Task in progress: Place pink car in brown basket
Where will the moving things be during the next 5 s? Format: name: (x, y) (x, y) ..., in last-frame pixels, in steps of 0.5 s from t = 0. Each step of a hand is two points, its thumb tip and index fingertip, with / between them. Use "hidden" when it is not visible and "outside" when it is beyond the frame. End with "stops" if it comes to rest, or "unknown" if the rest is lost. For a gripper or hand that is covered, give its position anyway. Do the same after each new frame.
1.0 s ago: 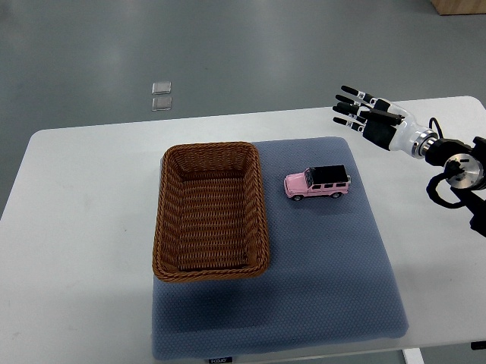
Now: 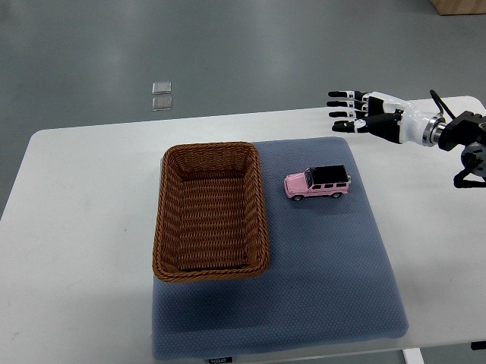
pink toy car: (317, 183) (317, 183) (317, 183) (316, 182) (314, 180) (311, 173) (304, 144) (229, 141) (206, 167) (206, 192) (216, 198)
black and white robot hand: (339, 128)/(328, 94) (330, 172)/(307, 129) (332, 190)/(306, 149) (333, 194)/(308, 155) (332, 191)/(310, 159) (331, 183)/(310, 156) (324, 155)/(305, 127) (253, 151)/(229, 120) (231, 175)/(204, 144) (231, 194)/(200, 160) (249, 168)/(226, 123)

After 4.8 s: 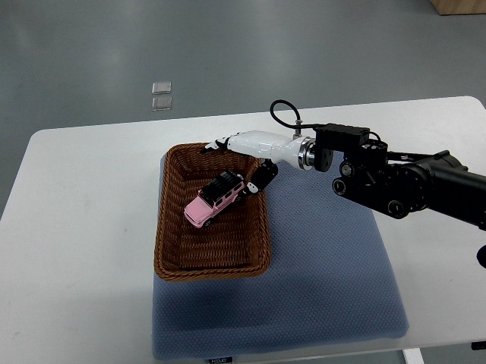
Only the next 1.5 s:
black and white robot hand: (240, 195)/(202, 151) (264, 128)/(262, 81) (340, 105)/(324, 78) (347, 108)/(332, 84)

